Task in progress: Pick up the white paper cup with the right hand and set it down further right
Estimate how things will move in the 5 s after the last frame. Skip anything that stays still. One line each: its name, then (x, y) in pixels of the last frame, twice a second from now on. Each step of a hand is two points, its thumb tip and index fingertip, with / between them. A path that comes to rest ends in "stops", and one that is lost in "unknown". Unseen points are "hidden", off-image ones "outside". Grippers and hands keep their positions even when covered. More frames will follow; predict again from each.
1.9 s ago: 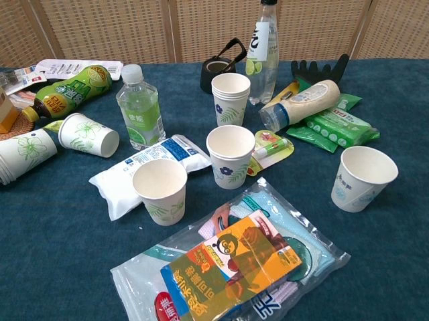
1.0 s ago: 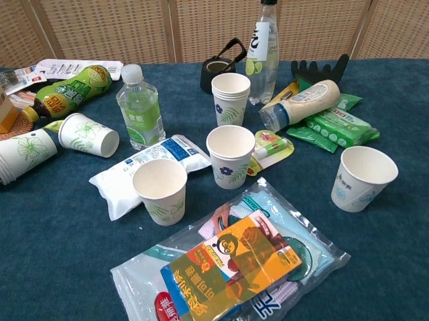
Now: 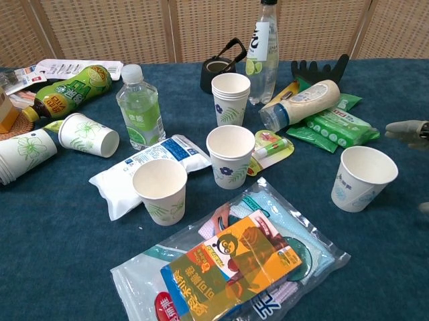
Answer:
white paper cup: (363, 179) (363, 179) (363, 179) (363, 179) (363, 179) (365, 179) (374, 171) (386, 161) (377, 169) (363, 177) (366, 179)
right robot hand: (420, 208)/(386, 134) (404, 203)/(376, 144) (395, 199)/(376, 152) (390, 197)/(370, 150) (377, 197)/(359, 150) (370, 198)/(354, 150) (376, 192)/(360, 144) (388, 186)/(369, 139) (391, 191)/(366, 136) (392, 191)/(357, 125) (399, 187)/(359, 136)

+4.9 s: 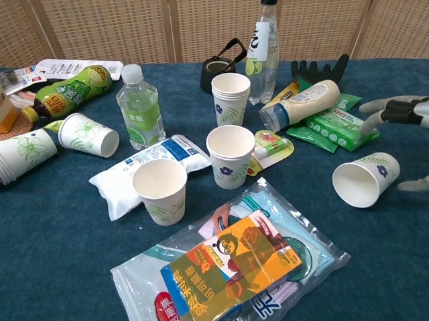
white paper cup: (366, 179) (365, 179) (366, 180) (376, 170) (391, 147) (403, 133) (411, 134) (420, 141) (428, 151) (423, 158) (420, 162)
right robot hand: (398, 187)/(360, 134) (400, 189)/(355, 144) (393, 190)/(360, 155) (396, 179)/(374, 148) (410, 158)/(391, 125) (421, 146)/(402, 112) (427, 145)/(410, 114) (428, 151)/(418, 120) (428, 159)/(428, 131) (428, 164)/(428, 132) (428, 167)/(428, 133)

